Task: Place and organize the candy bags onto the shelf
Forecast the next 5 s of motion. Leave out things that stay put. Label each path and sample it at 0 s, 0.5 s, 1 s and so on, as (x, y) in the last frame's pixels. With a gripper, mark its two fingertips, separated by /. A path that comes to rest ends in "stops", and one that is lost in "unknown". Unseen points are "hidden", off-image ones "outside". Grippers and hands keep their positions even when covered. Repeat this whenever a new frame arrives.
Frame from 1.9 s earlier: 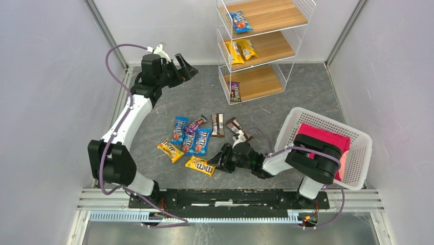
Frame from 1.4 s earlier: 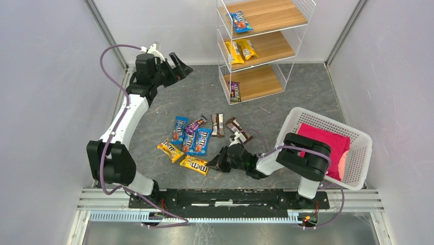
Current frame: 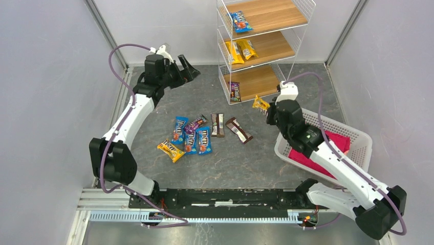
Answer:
yellow candy bag: (262, 104) (283, 60) (271, 52) (265, 48) (261, 46) stops
robot's right gripper: (269, 109)/(269, 109) (290, 66)/(290, 66) (279, 56)/(279, 56) (274, 50)/(274, 50) (268, 50)/(268, 50) (264, 49)/(267, 51) (266, 61)/(279, 67) (228, 133)/(242, 128) (186, 162)/(198, 160) (178, 157)/(186, 159) (173, 153)/(179, 156)

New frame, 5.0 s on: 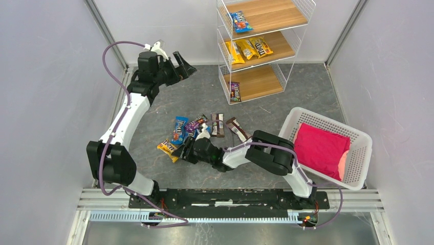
yellow candy bag: (170, 150) (169, 150) (179, 154) (202, 149) (250, 118) (301, 89) (299, 65) (296, 49) (287, 46) (278, 43) (275, 43)
robot's right gripper: (173, 153)/(179, 156) (177, 153)/(178, 153) (186, 156)/(186, 156) (205, 152)/(205, 152) (257, 120)/(257, 120) (303, 91)/(303, 91) (303, 65)/(303, 65) (299, 52)/(299, 52) (287, 44)/(287, 44) (282, 48)/(282, 48) (278, 47)/(278, 47)

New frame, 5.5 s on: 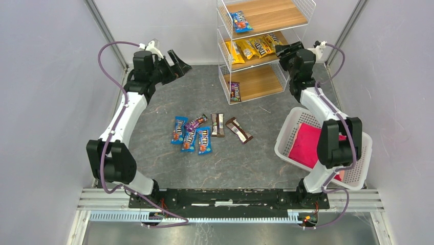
blue candy bag: (204, 141) (204, 141) (204, 141) (204, 141) (204, 141) (208, 143) (218, 142) (217, 141) (215, 141) (214, 140) (230, 101)
robot's right gripper: (278, 46)/(282, 54) (251, 90)/(264, 93) (207, 154)/(217, 150) (207, 155)/(214, 156) (207, 152)/(208, 152) (215, 155)/(215, 155) (229, 149)/(233, 148) (225, 148)/(230, 148) (220, 145)/(225, 147) (222, 146)/(222, 146) (236, 134)/(236, 134)

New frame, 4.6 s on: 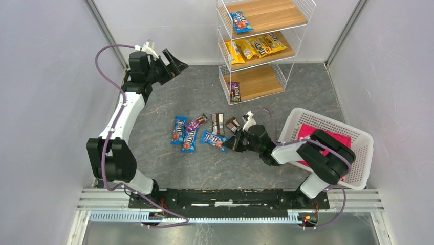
blue candy bag: (214, 140) (235, 89) (258, 32) (264, 10) (261, 9) (257, 11) (254, 13) stops
robot's left gripper: (175, 74)/(187, 66) (175, 74)/(187, 66) (181, 75)/(193, 68) (180, 75)/(192, 68) (180, 75)/(192, 68) (179, 75)/(191, 68) (179, 75)/(191, 68) (178, 75)/(190, 67) (178, 75)/(190, 67) (179, 77)/(191, 69) (163, 75)/(174, 65)
robot's right gripper: (223, 144)/(223, 144) (242, 124)/(242, 124) (279, 54)/(279, 54) (268, 17)/(268, 17) (263, 15)/(263, 15) (259, 20)/(259, 20) (256, 21)/(258, 23) (261, 30)/(270, 36) (225, 122)/(238, 117) (184, 165)/(191, 150) (190, 159)/(189, 144)

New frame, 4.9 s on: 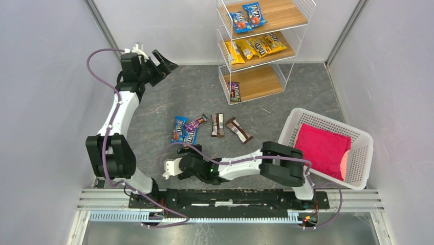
blue candy bag: (189, 140) (190, 139) (192, 138) (195, 138) hidden (259, 95) (272, 40) (278, 10) (274, 7) stops
robot's right gripper: (190, 161)/(190, 145) (187, 150)/(186, 141) (189, 145)/(189, 145) (202, 140)/(202, 140) (231, 130)/(231, 130) (260, 104)/(260, 104) (271, 46)/(271, 46) (280, 5)/(280, 5) (280, 10)/(280, 10) (275, 14)/(275, 14) (273, 16)/(274, 15)

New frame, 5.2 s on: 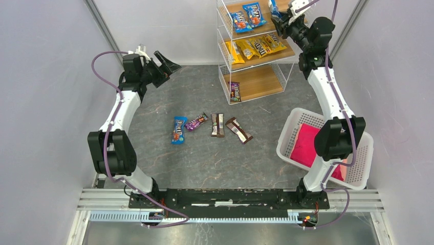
blue candy bag: (179, 130) (179, 130) (179, 130) (179, 130) (179, 130) (179, 130) (180, 133) (192, 152) (195, 156) stops
robot's left gripper: (170, 77)/(180, 67) (170, 77)/(180, 67) (170, 77)/(180, 67) (170, 77)/(180, 67) (168, 77)/(178, 67) (165, 77)/(175, 66) (165, 77)/(174, 66) (166, 77)/(175, 66) (168, 77)/(177, 67) (170, 77)/(179, 67) (193, 93)/(205, 86)
robot's right gripper: (273, 17)/(278, 13) (272, 22)/(284, 15) (277, 60)/(298, 52) (211, 135)/(221, 121) (182, 150)/(192, 146) (179, 140)/(184, 141) (183, 142)/(183, 142) (206, 155)/(207, 154) (216, 158)/(222, 155) (207, 154)/(213, 152) (215, 157)/(223, 155)

